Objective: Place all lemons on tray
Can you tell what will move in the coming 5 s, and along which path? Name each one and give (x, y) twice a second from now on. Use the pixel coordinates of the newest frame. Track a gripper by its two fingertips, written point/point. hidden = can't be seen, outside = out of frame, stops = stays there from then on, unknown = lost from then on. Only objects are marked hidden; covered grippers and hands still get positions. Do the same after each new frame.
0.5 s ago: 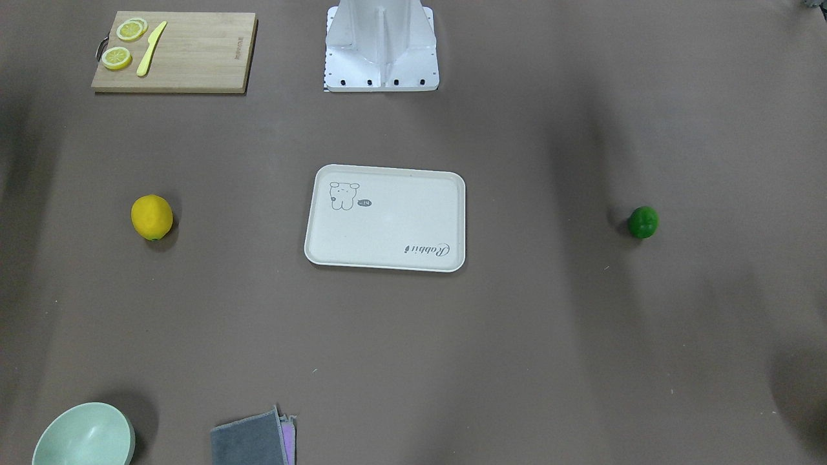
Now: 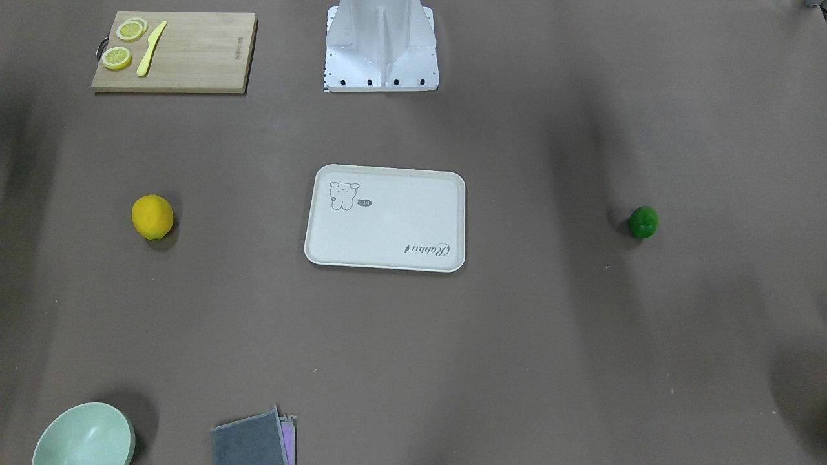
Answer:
yellow lemon: (152, 217) (152, 217) (152, 217) (152, 217) (152, 217) (152, 217) (152, 217) (152, 217) (153, 217) (181, 217) (228, 216)
robot's left gripper: outside outside outside outside outside/(788, 204) (736, 225)/(691, 223) (700, 235)/(656, 228) (660, 230)/(619, 222) (656, 229)/(615, 220) (659, 229)/(619, 220) (652, 226)/(620, 220)
robot's right gripper: outside outside outside (89, 216)/(36, 229) (148, 215)/(98, 230) (157, 214)/(110, 228) (163, 212)/(116, 226) (170, 209)/(125, 223) (168, 209)/(134, 220) (181, 212)/(150, 223) (236, 208)/(206, 226)

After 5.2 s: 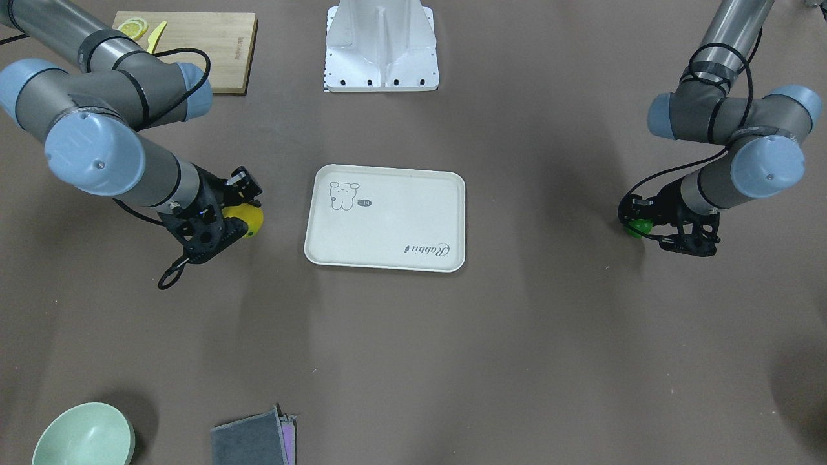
yellow lemon: (243, 216) (272, 217) (302, 218) (331, 220) stops
green lime: (640, 221) (590, 223) (541, 226) (492, 229) (459, 220) (427, 212) (418, 217) stops
robot's left gripper: (646, 224)/(621, 219) (653, 220)/(631, 216) (581, 229)/(557, 221) (497, 231)/(475, 222) (446, 222)/(424, 213) (430, 215)/(409, 205) (442, 219)/(404, 200) (494, 244)/(453, 227) (617, 250)/(566, 230) (778, 229)/(715, 214) outside/(820, 189)
robot's right gripper: (257, 201)/(229, 222) (310, 193)/(288, 219) (330, 201)/(312, 227) (335, 201)/(315, 231) (320, 210)/(291, 250) (256, 228)/(216, 265) (168, 215)/(119, 244) (66, 227)/(10, 246) outside outside outside

